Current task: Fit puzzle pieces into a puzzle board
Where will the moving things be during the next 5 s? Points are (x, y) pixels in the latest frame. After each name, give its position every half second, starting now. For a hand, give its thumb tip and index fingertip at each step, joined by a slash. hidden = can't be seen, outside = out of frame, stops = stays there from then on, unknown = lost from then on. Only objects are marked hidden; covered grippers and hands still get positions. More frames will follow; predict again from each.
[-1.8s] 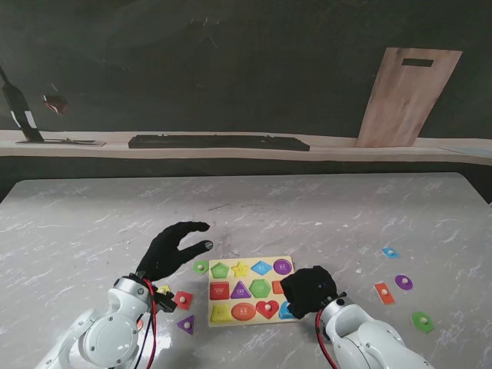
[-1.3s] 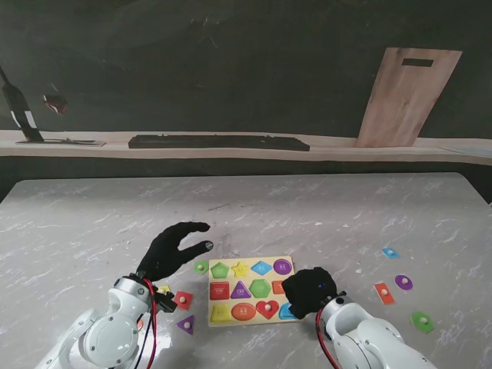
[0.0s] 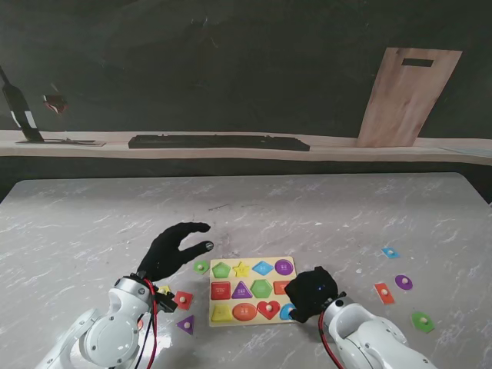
right hand: (291, 314)/(293, 304) (301, 320)/(302, 303) (352, 306)/(353, 288) (411, 316)/(413, 298) (416, 318)/(419, 305) (419, 318)/(422, 310) (418, 318)/(422, 311) (420, 320)/(423, 313) (420, 320)/(423, 314) (418, 318)/(421, 312) (413, 312)/(419, 308)

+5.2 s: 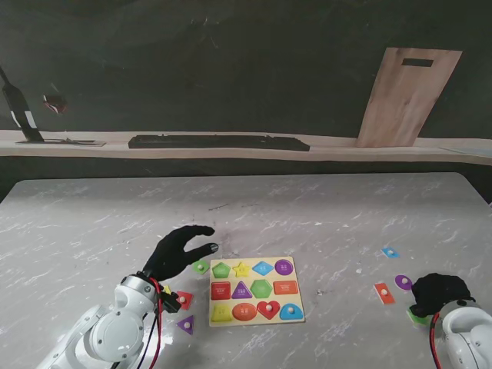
green hexagon puzzle piece: (419, 315) (418, 315) (418, 317) (420, 322) (421, 324) (421, 324) (419, 323) (419, 325) (384, 312) (337, 293) (290, 274)
left hand: (215, 247)/(212, 231) (215, 247)/(212, 231) (215, 248)/(212, 231) (215, 248)/(212, 231) (215, 247)/(211, 231) (214, 247)/(211, 231) (214, 247)/(211, 231) (214, 247)/(211, 231) (211, 246)/(208, 230) (208, 245)/(205, 229) (205, 244)/(202, 228)
right hand: (411, 310)/(418, 306) (409, 307)/(418, 306) (409, 308)/(418, 308) (407, 316)/(419, 312) (407, 320)/(419, 316) (411, 321)/(420, 317) (416, 323)/(421, 317) (420, 327)/(422, 320) (385, 313)/(386, 306) (337, 294)/(338, 288) (290, 275)/(291, 269)

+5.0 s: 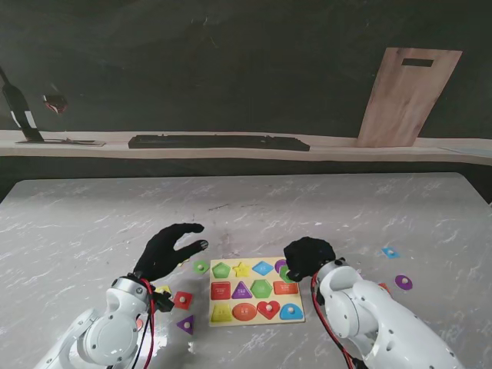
green hexagon puzzle piece: (290, 274) (271, 281) (262, 284) (261, 286) stops
right hand: (290, 275)/(291, 269) (271, 282)/(273, 276) (262, 285)/(264, 278) (261, 287)/(263, 280) (260, 288)/(261, 281) (261, 289)/(261, 281) (263, 289)/(262, 281) (267, 290)/(263, 281) (271, 292)/(264, 281) (276, 292)/(267, 279) (264, 286)/(265, 276)

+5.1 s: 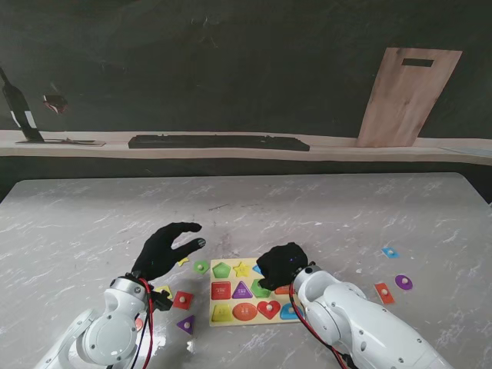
right hand: (261, 284)/(264, 275) (256, 285)/(261, 279) (259, 288)/(259, 279) (261, 290)/(258, 279) (258, 290)/(259, 279) (254, 286)/(264, 274) (266, 275)/(277, 262) (317, 269)/(323, 259) (364, 284)/(369, 274) (381, 288)/(384, 280) (381, 290)/(385, 283)

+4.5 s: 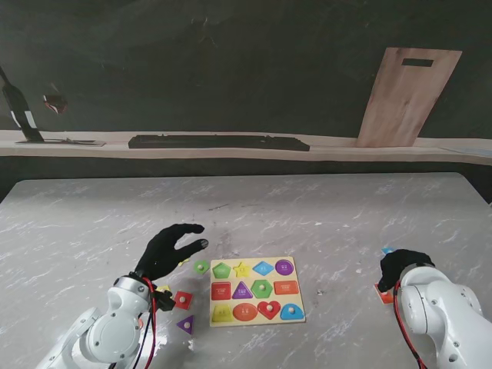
orange rectangle puzzle piece: (384, 293) (384, 293) (384, 293) (385, 293) (385, 294) (383, 292) (350, 281) (308, 276) (291, 281) (288, 284) (287, 285)
right hand: (381, 288)/(384, 280) (381, 290)/(385, 283) (381, 291)/(385, 285) (381, 292)/(385, 286) (381, 293)/(386, 287) (380, 292)/(383, 286) (350, 283)/(350, 275) (310, 280)/(307, 272) (292, 285)/(288, 276) (288, 286)/(284, 278) (288, 287)/(283, 279)

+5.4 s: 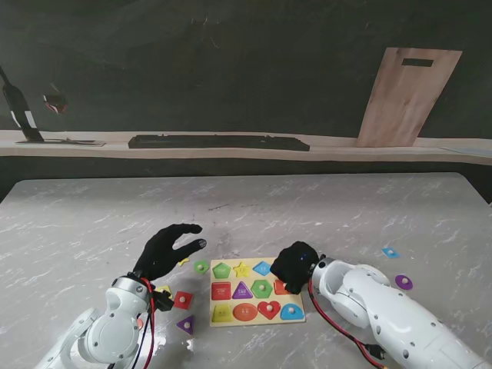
purple circle puzzle piece: (404, 282) (404, 282) (404, 282) (404, 282) hidden (404, 282) (403, 282) (403, 282) (402, 282) (380, 276) (356, 270)
right hand: (288, 288)/(282, 280) (292, 289)/(282, 281) (296, 290)/(284, 281) (308, 288)/(296, 277) (345, 278)/(341, 267) (381, 269)/(386, 259) (394, 272)/(400, 261) (398, 276)/(402, 268) (401, 281)/(404, 274) (380, 276)/(382, 269) (357, 270)/(358, 263)

